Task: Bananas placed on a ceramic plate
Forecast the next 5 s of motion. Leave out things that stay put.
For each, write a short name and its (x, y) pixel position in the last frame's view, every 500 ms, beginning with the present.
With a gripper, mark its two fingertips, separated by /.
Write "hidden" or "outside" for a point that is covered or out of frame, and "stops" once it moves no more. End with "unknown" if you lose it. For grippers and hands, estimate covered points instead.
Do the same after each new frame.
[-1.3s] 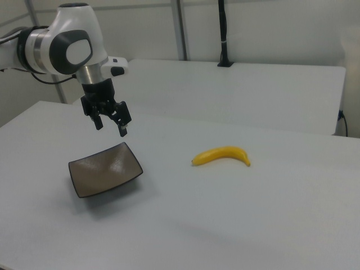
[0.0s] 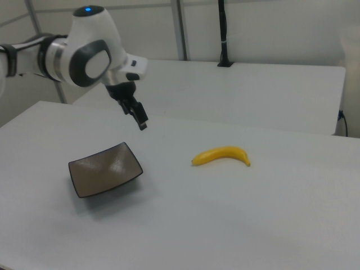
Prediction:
yellow banana: (221, 154) (221, 154) (221, 154) (221, 153) (222, 149) (223, 145) (218, 142) (187, 141) (156, 140) (129, 147) (107, 166)
gripper: (143, 127)/(129, 113) (176, 143)/(168, 124) (199, 147)/(194, 126) (221, 154)/(215, 133) (226, 159)/(220, 143) (225, 156)/(223, 149) (225, 141)/(223, 135) (203, 137)/(201, 132) (165, 136)/(162, 131) (121, 146)/(118, 142) (116, 149)/(104, 138)

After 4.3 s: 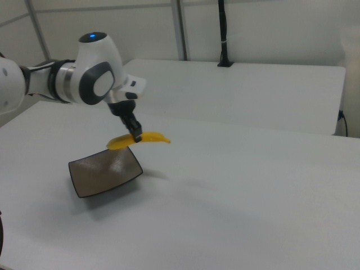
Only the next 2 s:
yellow banana: (137, 139) (116, 159) (104, 170) (106, 170) (108, 171)
gripper: (139, 140)/(135, 136) (114, 149)/(106, 141) (116, 148)/(104, 136) (125, 146)/(104, 139) (138, 139)/(114, 133)

